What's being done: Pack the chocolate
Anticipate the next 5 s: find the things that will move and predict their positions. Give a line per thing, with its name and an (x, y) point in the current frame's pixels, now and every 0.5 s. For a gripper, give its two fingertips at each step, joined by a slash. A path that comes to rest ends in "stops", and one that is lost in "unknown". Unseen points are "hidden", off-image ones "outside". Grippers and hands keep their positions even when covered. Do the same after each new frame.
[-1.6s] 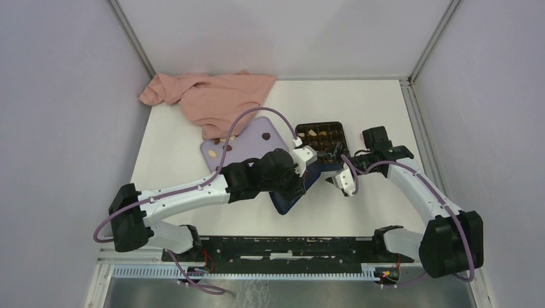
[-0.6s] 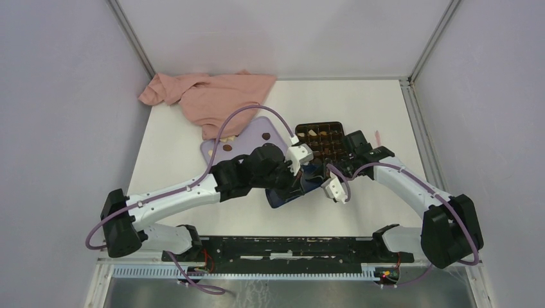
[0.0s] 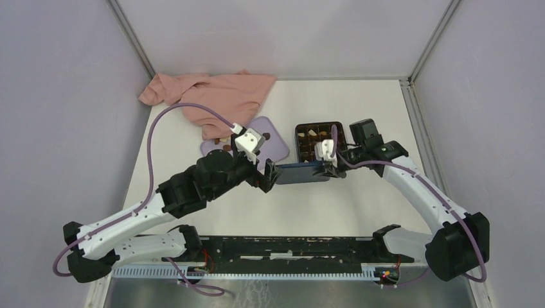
dark blue lid: (301, 174) (305, 167) (308, 161) (309, 158) (306, 160) (303, 156) (300, 145) (302, 141) (308, 141) (311, 137) (318, 136)
robot's left gripper: (262, 152)/(284, 169) (255, 149)/(272, 161) (277, 153)/(284, 163) (281, 155)/(285, 160) (282, 150)/(286, 155) (283, 152)/(283, 153) (275, 144)/(275, 144) (282, 141)/(283, 142) (285, 139)/(286, 140) (288, 135)/(288, 136) (292, 132)/(293, 133)
robot's right gripper: (313, 173)/(313, 172) (323, 157)/(323, 155) (320, 158)/(320, 157) (321, 160)/(321, 158) (318, 161)/(318, 160) (320, 158)/(320, 149) (336, 162)/(335, 137) (335, 156)/(333, 136) (340, 140)/(350, 117) (331, 137)/(337, 127) (328, 137)/(328, 136)

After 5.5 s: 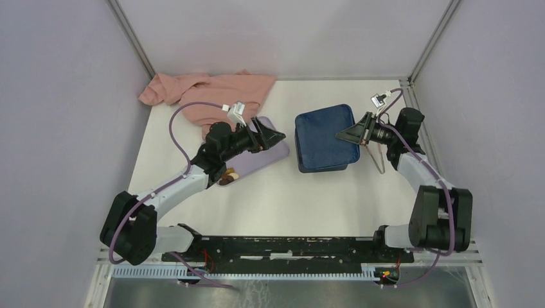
robot's left gripper: (272, 138)/(284, 135) (272, 149)/(285, 146) (277, 155)/(291, 152) (286, 154)/(298, 151) (291, 155)/(302, 152) (293, 152)/(304, 150) (296, 152)/(306, 150) (299, 151)/(309, 149) (299, 151)/(309, 150) (299, 151)/(310, 150) (295, 150)/(308, 149)
robot's right gripper: (336, 135)/(336, 135) (328, 136)/(328, 136) (328, 130)/(328, 130) (329, 135)/(329, 135) (330, 132)/(331, 133) (331, 136)/(331, 137) (332, 135)/(333, 137) (339, 129)/(344, 131) (358, 125)/(362, 124) (346, 143)/(346, 143) (343, 144)/(343, 144)

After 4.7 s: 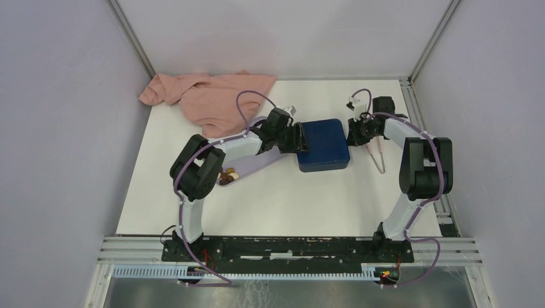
robot's left gripper: (299, 151)/(310, 150) (295, 150)/(308, 149) (295, 150)/(309, 149) (294, 149)/(311, 149) (293, 136)/(309, 135) (286, 148)/(303, 148) (281, 126)/(298, 126) (289, 114)/(296, 113) (296, 120)/(300, 119) (292, 138)/(295, 138) (292, 142)/(296, 142)
robot's right gripper: (345, 144)/(345, 143) (347, 141)/(349, 140) (337, 139)/(350, 130) (336, 148)/(345, 145) (339, 147)/(345, 146) (338, 146)/(345, 144) (338, 141)/(349, 137) (346, 142)/(352, 124) (329, 192)/(327, 188) (338, 173)/(338, 169) (362, 161)/(363, 155)

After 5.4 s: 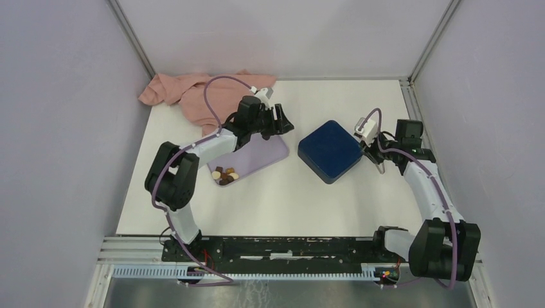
robot's left gripper: (281, 128)/(293, 127) (289, 134)/(296, 133) (297, 146)/(303, 146) (294, 158)/(300, 158) (282, 150)/(298, 150) (292, 151)/(308, 150) (299, 152)/(311, 152) (299, 153)/(308, 152) (301, 154)/(308, 154) (299, 159)/(309, 157) (294, 139)/(302, 139)
robot's right gripper: (361, 151)/(363, 147) (365, 164)/(365, 163) (355, 167)/(356, 167) (359, 152)/(360, 152) (361, 157)/(362, 157) (358, 160)/(358, 159) (350, 159)/(351, 159) (351, 159)/(352, 158) (357, 153)/(373, 142) (359, 158)/(360, 158) (361, 147)/(367, 142)

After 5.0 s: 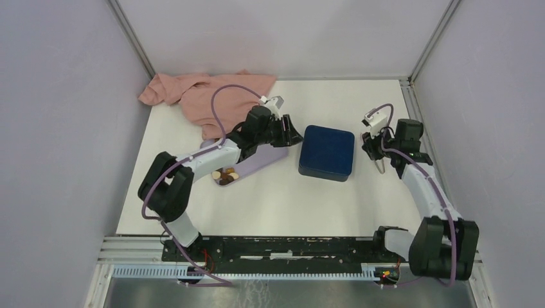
robot's left gripper: (294, 140)/(303, 139) (281, 152)/(289, 153) (274, 136)/(291, 137) (280, 150)/(293, 150) (286, 150)/(300, 148) (291, 147)/(306, 145) (298, 151)/(314, 150) (302, 154)/(313, 153) (301, 170)/(310, 170) (282, 141)/(301, 144) (283, 133)/(297, 132)
robot's right gripper: (361, 147)/(367, 143) (345, 184)/(344, 176) (340, 185)/(339, 183) (341, 174)/(341, 172) (342, 170)/(343, 165) (365, 152)/(367, 150) (358, 150)/(360, 149) (352, 143)/(353, 142) (350, 143)/(353, 140) (353, 158)/(361, 135) (353, 178)/(356, 157)

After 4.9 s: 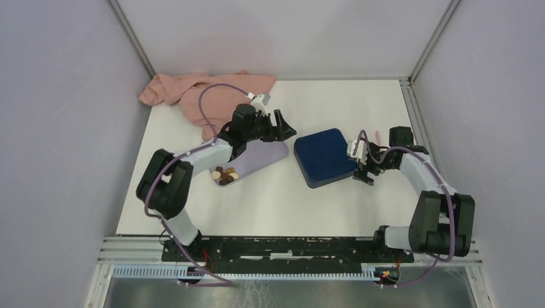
robot's left gripper: (281, 133)/(296, 132) (288, 140)/(302, 138) (294, 144)/(309, 143) (293, 147)/(308, 145) (294, 148)/(308, 147) (293, 147)/(308, 146) (293, 148)/(308, 146) (294, 147)/(310, 145) (290, 138)/(306, 139) (285, 117)/(297, 117) (291, 124)/(301, 124)
robot's right gripper: (352, 177)/(356, 155) (351, 173)/(354, 155) (351, 168)/(354, 154) (350, 168)/(354, 152) (350, 169)/(353, 152) (348, 168)/(351, 151) (348, 162)/(351, 151) (346, 161)/(350, 147) (346, 164)/(349, 147) (345, 172)/(345, 162) (342, 179)/(342, 176)

